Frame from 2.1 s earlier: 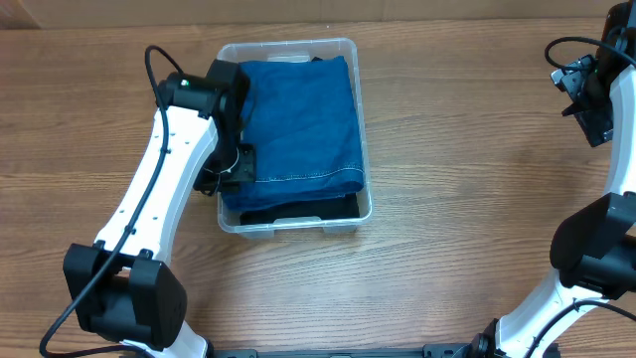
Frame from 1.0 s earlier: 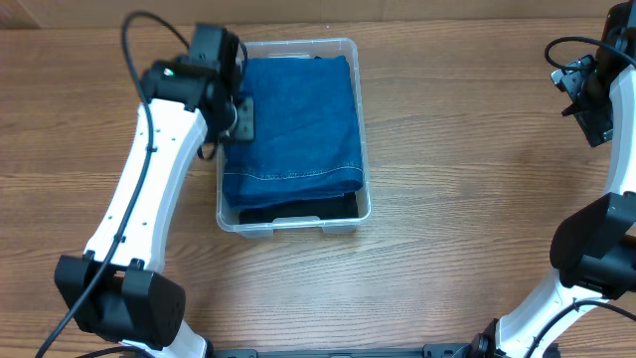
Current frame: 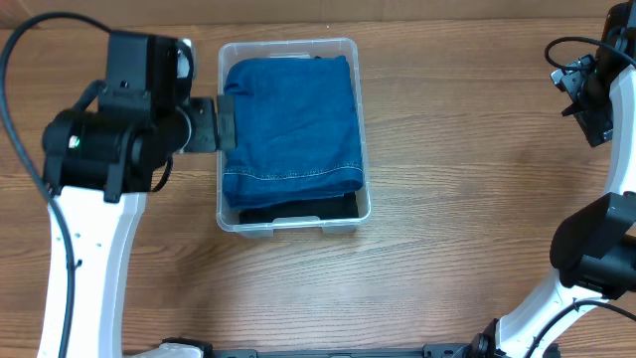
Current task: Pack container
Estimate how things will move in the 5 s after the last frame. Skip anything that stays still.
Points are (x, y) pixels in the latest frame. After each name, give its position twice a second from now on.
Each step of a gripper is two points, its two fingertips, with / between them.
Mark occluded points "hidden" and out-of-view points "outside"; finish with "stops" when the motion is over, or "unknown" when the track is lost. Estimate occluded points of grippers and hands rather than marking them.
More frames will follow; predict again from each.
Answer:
robot's left gripper: (162, 123)/(226, 120) (150, 165)/(217, 160) (157, 211)/(221, 203) (169, 191)/(230, 191) (168, 205)/(226, 209) (179, 205)/(234, 212) stops

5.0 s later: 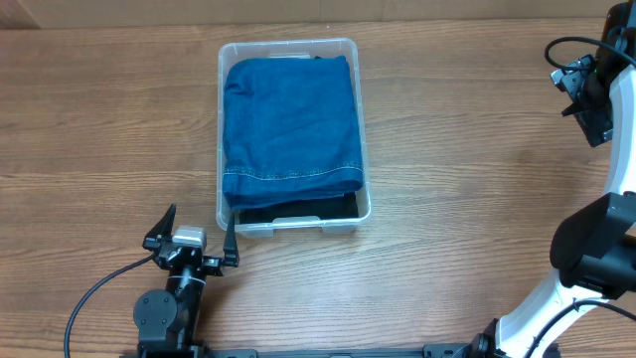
robot's right gripper: (567, 92)/(592, 137) (567, 92)/(592, 137) (567, 92)/(592, 137) (577, 59)/(604, 112) (556, 110)/(584, 151) (513, 179)/(545, 202) (492, 191)/(531, 206) stops

